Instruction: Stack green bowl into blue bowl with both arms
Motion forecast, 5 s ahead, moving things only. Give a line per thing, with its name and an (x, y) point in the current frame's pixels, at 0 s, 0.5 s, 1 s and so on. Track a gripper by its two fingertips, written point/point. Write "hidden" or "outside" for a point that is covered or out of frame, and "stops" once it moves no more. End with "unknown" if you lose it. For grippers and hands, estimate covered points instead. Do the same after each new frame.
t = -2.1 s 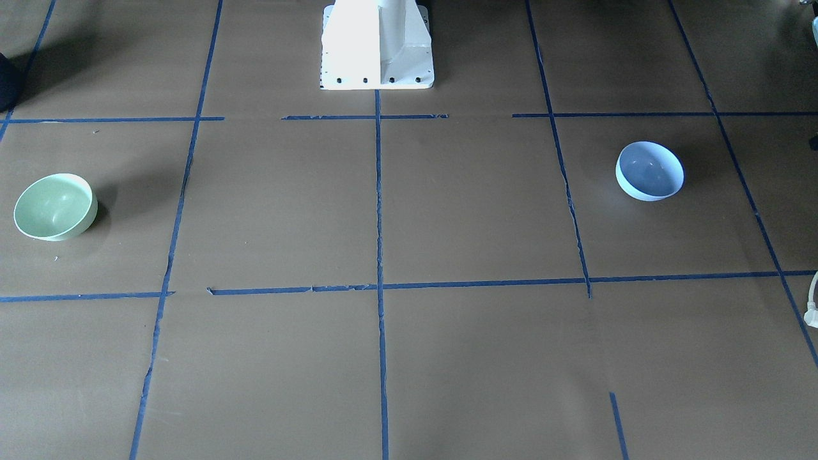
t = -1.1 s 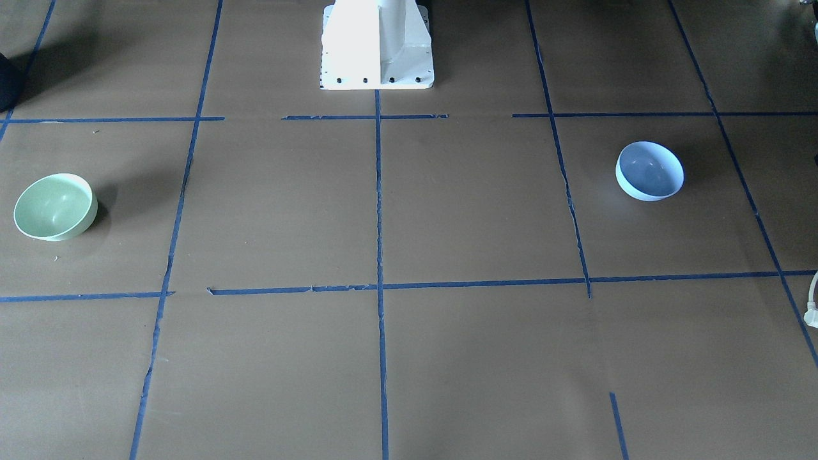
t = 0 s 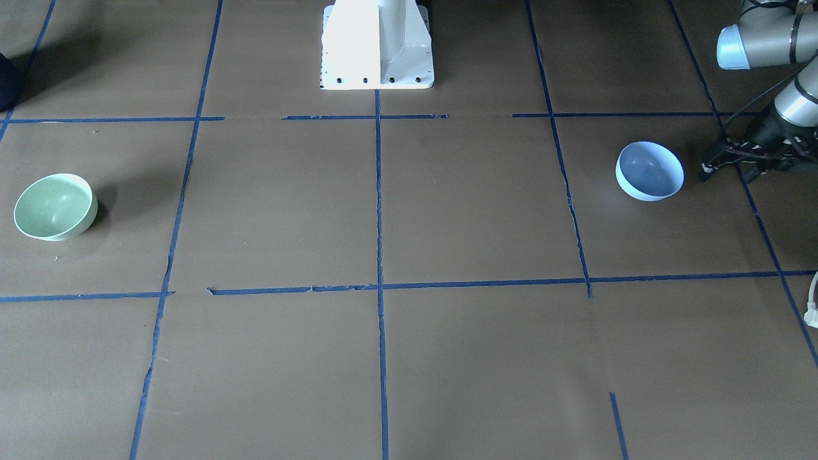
blue bowl: (649, 171) (649, 171) (633, 173) (616, 175) (530, 185) (442, 195) (371, 203) stops
robot's left gripper: (743, 182)/(703, 180) (698, 176)/(661, 175) (675, 178)/(669, 177) (644, 177)/(642, 177) (496, 188)/(494, 188) (408, 199)/(406, 199) (404, 201)/(402, 201) (412, 203)/(405, 204) (509, 200)/(468, 202) (752, 192)/(696, 184) outside

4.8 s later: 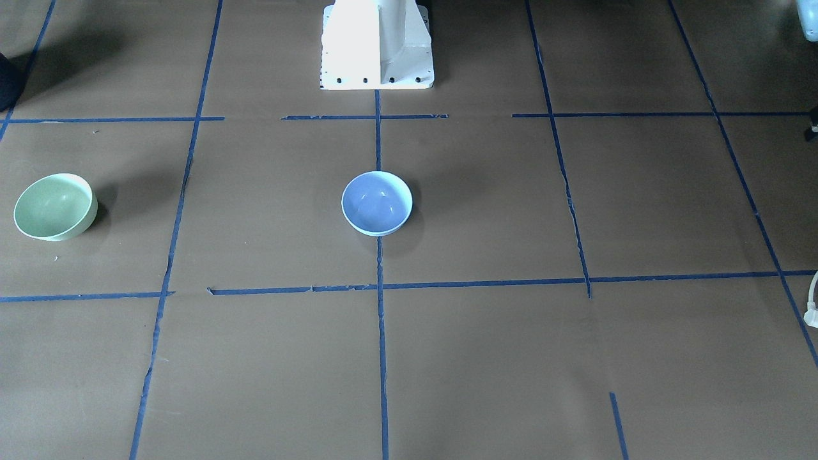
green bowl: (55, 207) (55, 207) (55, 207) (55, 207) (79, 208) (138, 209) (204, 207) (280, 200) (355, 194) (377, 197) (377, 199)
robot's left gripper: outside/(806, 140) outside stops
robot's right gripper: outside outside (8, 201)/outside (23, 218)/outside (15, 225)/(9, 227) (83, 228)/(81, 228) (277, 201)/(275, 201) (352, 188)/(350, 188) (348, 192)/(346, 192) (346, 196)/(344, 196) (361, 200)/(327, 196)

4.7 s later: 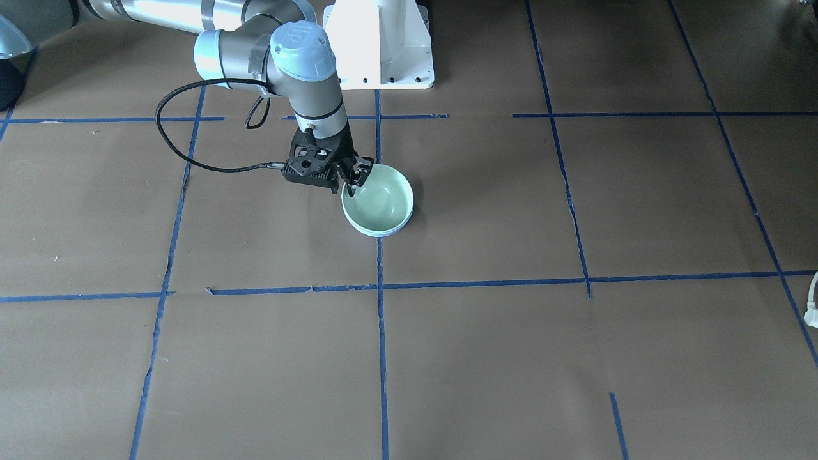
robot's left gripper: outside outside outside outside/(815, 117) outside/(809, 119) stops
robot's right gripper: (352, 198)/(338, 196) (354, 206)/(308, 201) (203, 249)/(144, 254) outside outside stops

